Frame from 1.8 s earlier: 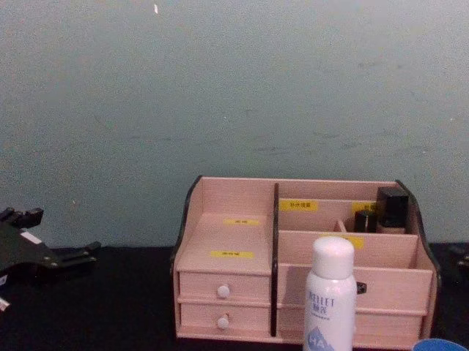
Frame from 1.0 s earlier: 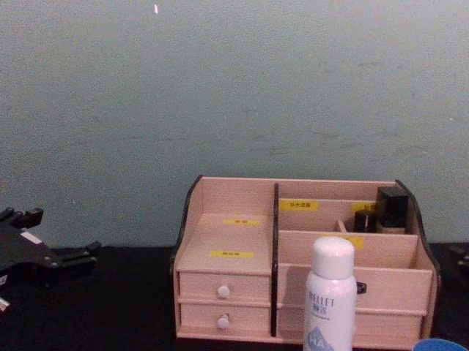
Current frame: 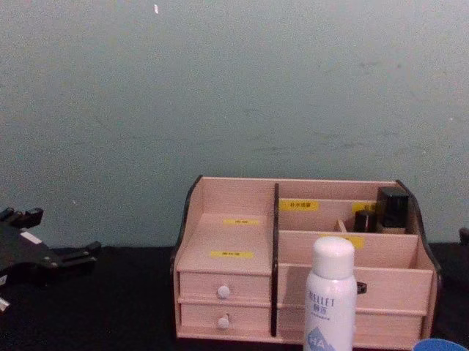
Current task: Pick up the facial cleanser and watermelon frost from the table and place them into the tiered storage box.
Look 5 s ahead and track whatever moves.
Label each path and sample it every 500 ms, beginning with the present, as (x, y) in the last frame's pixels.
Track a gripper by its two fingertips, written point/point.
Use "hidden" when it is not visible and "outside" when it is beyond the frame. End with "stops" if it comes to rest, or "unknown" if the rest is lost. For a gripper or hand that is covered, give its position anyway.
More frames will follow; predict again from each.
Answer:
white spray bottle: (331, 309) (331, 309) (331, 309) (331, 309) (331, 309) (331, 309) (331, 309) (331, 308) (331, 308) (331, 308) (332, 276)
robot's right gripper: (468, 235)/outside (456, 221)/outside (426, 281)/(458, 226) (377, 313)/(408, 264) (342, 320)/(375, 275) (318, 317)/(354, 276) (304, 321)/(341, 281) (305, 322)/(342, 283) (306, 320)/(340, 283) (311, 312)/(333, 289) (312, 313)/(333, 288)

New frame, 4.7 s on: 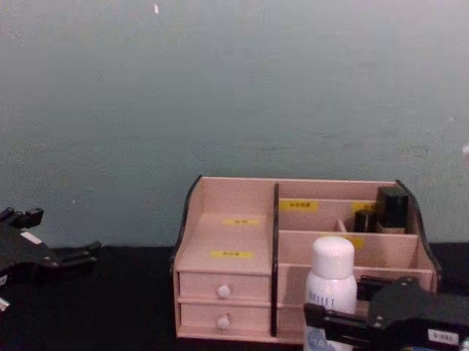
white spray bottle: (331, 308) (332, 255) (332, 202) (332, 159) (320, 159) (313, 174) (315, 188) (317, 200) (319, 204) stops
robot's right gripper: (311, 312)/(333, 289) (311, 306)/(330, 279) (315, 196)/(338, 181) (316, 149)/(341, 138) (302, 152)/(328, 140) (296, 170)/(321, 158) (298, 189)/(323, 176) (301, 200)/(326, 187) (301, 200)/(326, 187) (294, 205)/(335, 183) (305, 175)/(349, 154)

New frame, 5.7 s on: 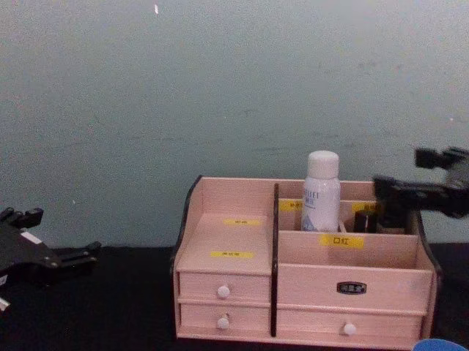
robot's right gripper: (381, 188)/(421, 159) (424, 267)/(458, 229) outside/(465, 305) outside outside/(467, 332) outside/(467, 340) outside/(464, 343) outside/(462, 348) stops

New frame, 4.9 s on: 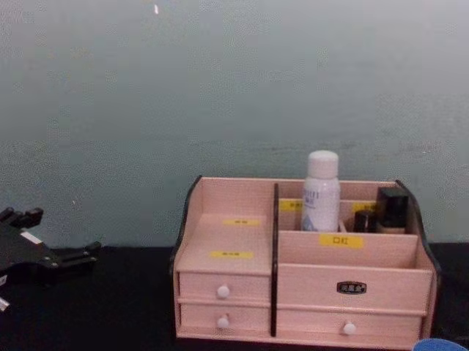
clear jar with blue lid: (439, 347) (439, 347) (440, 346) (442, 346) (442, 346) (418, 326) (389, 302) (360, 278) (312, 246) (269, 227) (241, 220)
robot's right gripper: outside/(463, 348) outside/(462, 349) outside outside outside outside/(452, 331) (410, 327)/(431, 297) (354, 278)/(374, 248) (302, 244)/(324, 217) (254, 215)/(278, 191) (226, 218)/(251, 196)

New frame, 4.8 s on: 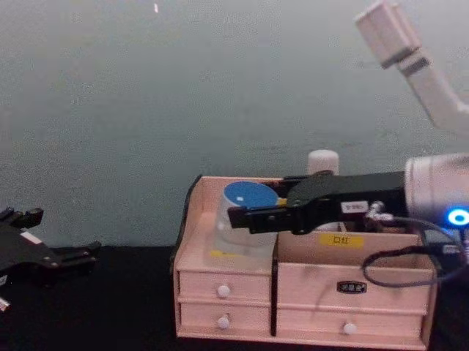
clear jar with blue lid: (247, 220) (232, 220) (232, 221) (236, 223) (233, 230) stops
robot's right gripper: (234, 217)/(259, 194) (220, 216)/(246, 195) (221, 216)/(248, 197) (225, 217)/(251, 200) (221, 218)/(253, 197) (221, 212)/(258, 188) (258, 180)/(295, 154) (374, 243)/(403, 208) outside outside outside

